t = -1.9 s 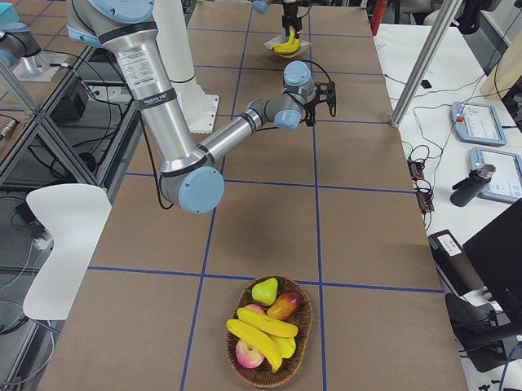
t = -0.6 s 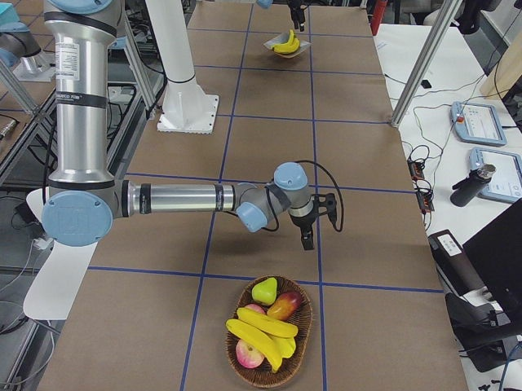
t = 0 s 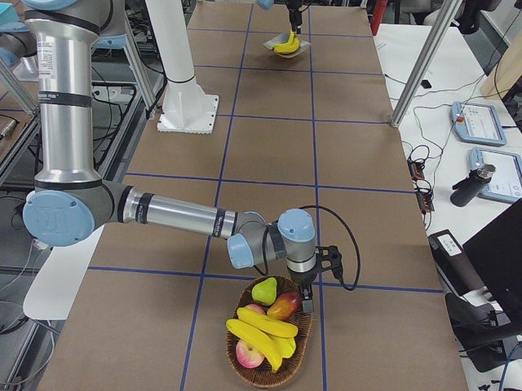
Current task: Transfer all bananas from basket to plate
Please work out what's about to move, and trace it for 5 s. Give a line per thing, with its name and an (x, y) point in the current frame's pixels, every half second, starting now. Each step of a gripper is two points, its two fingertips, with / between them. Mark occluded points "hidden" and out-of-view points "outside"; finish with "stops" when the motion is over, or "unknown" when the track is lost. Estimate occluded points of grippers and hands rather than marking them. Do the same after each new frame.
shorter yellow banana: (267, 323) (267, 323) (267, 323) (267, 323) (267, 323) (267, 323) (267, 323) (266, 324) (273, 320) (293, 290) (317, 250)
robot's right gripper: (303, 280)/(308, 307) (291, 304)/(296, 332) (287, 302)/(294, 327) (279, 306)/(285, 329) (277, 307)/(282, 327) (275, 310)/(278, 330) (274, 314)/(276, 334) (273, 319)/(275, 334) (279, 316)/(281, 328) (299, 296)/(301, 308) (327, 237)/(330, 248)

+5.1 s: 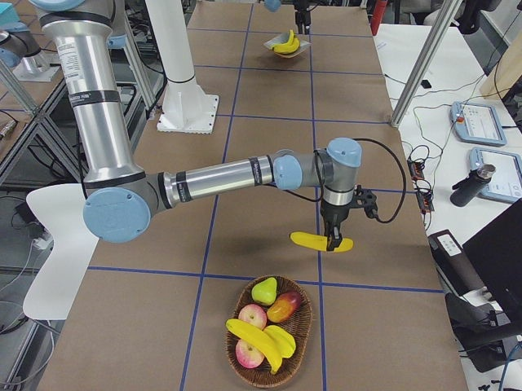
shorter yellow banana: (321, 243) (324, 187) (327, 131) (319, 107) (308, 90) (297, 74) (289, 66) (287, 65) (286, 63) stops
robot's left gripper: (302, 35)/(308, 35) (303, 43)/(310, 43) (300, 49)/(308, 48) (294, 56)/(301, 55) (287, 59)/(291, 55) (283, 61)/(285, 55) (282, 62)/(283, 55) (279, 64)/(279, 57) (278, 66)/(277, 59) (278, 67)/(277, 61) (277, 68)/(277, 65)
robot's right gripper: (331, 223)/(333, 234) (337, 157)/(337, 166) (330, 123)/(330, 132) (320, 95)/(320, 105) (313, 79)/(314, 89) (301, 69)/(302, 79) (294, 64)/(295, 74) (292, 64)/(293, 74) (291, 61)/(291, 72) stops

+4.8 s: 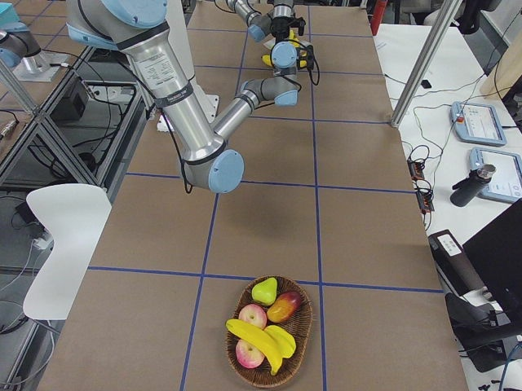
shorter yellow banana: (284, 62) (283, 61) (282, 59) (284, 50) (285, 41) (289, 40) (290, 43) (288, 44) stops
robot's left gripper: (278, 68)/(277, 64) (277, 68)/(277, 64) (277, 66)/(277, 63) (278, 56)/(280, 55) (279, 43)/(283, 43) (284, 46)/(288, 46) (285, 48)/(289, 49) (285, 49)/(289, 50) (285, 49)/(289, 50) (286, 41)/(294, 43) (295, 31)/(303, 31)
robot's right gripper: (289, 59)/(289, 70) (289, 56)/(289, 71) (292, 56)/(293, 78) (302, 75)/(302, 97) (307, 93)/(305, 115) (305, 97)/(303, 119) (304, 97)/(302, 119) (304, 96)/(302, 118) (303, 92)/(302, 114) (303, 93)/(301, 115) (304, 113)/(303, 135)

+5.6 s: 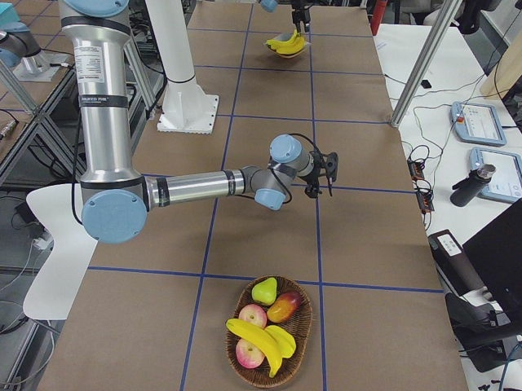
long curved yellow banana: (258, 341) (258, 341) (258, 341) (258, 341) (258, 341) (258, 341) (258, 341) (258, 341) (258, 341) (261, 338) (278, 321)
robot's left gripper: (299, 32)/(306, 32) (301, 32)/(306, 33) (306, 26)/(308, 29) (305, 25)/(306, 29) stops
robot's right gripper: (323, 171)/(320, 194) (323, 222)/(320, 247) (305, 264)/(304, 291) (285, 299)/(283, 329) (265, 320)/(262, 350) (272, 310)/(267, 339) (266, 319)/(256, 347) (265, 327)/(252, 354) (264, 327)/(253, 351) (261, 330)/(252, 350) (268, 328)/(264, 340)

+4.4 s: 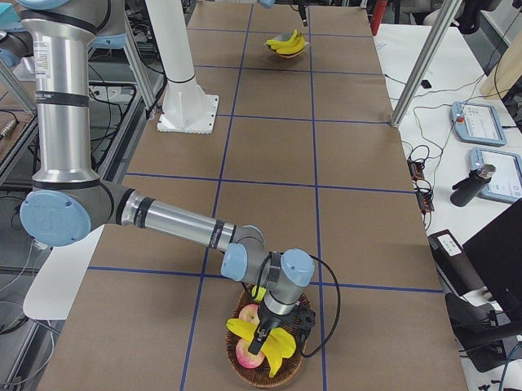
long curved yellow banana: (258, 341) (275, 324) (293, 307) (314, 271) (329, 222) (332, 178) (334, 134) (323, 109) (311, 86) (301, 69) (295, 59)
robot's left gripper: (305, 21)/(306, 26) (305, 21)/(306, 26) (305, 22)/(305, 26) (307, 24)/(309, 28) (313, 33)/(318, 35) (314, 47)/(321, 48) (308, 59)/(319, 58) (299, 63)/(310, 61) (289, 61)/(300, 58) (285, 56)/(296, 50) (281, 49)/(291, 40)
robot's right gripper: (262, 329)/(252, 351) (266, 330)/(261, 342) (285, 313)/(282, 324) (318, 263)/(315, 274) (335, 202)/(331, 212) (338, 154)/(333, 163) (332, 124)/(328, 133) (323, 96)/(319, 105) (310, 75)/(308, 85) (301, 61)/(299, 71) (297, 50)/(294, 59)

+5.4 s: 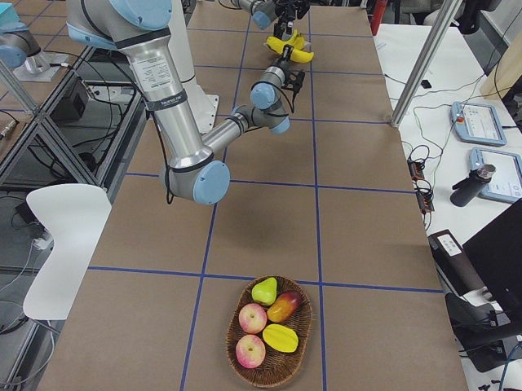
long curved yellow banana: (290, 52) (287, 47) (284, 43) (282, 39) (281, 39) (281, 39) (285, 39) (291, 40) (295, 38) (292, 32) (290, 29)
robot's left gripper: (279, 46)/(288, 35) (278, 46)/(287, 34) (276, 43)/(285, 30) (270, 43)/(279, 30) (268, 43)/(276, 31) (269, 42)/(273, 35) (269, 41)/(272, 35) (274, 43)/(278, 38) (289, 37)/(293, 34) (283, 33)/(287, 30) (281, 31)/(284, 31)
robot's right gripper: (292, 47)/(289, 56) (287, 39)/(285, 48) (284, 36)/(282, 44) (284, 35)/(281, 43) (283, 35)/(281, 43) (283, 35)/(281, 43) (283, 32)/(279, 49) (284, 43)/(280, 62) (287, 74)/(285, 93) (293, 100)/(294, 121) (300, 123)/(301, 144)

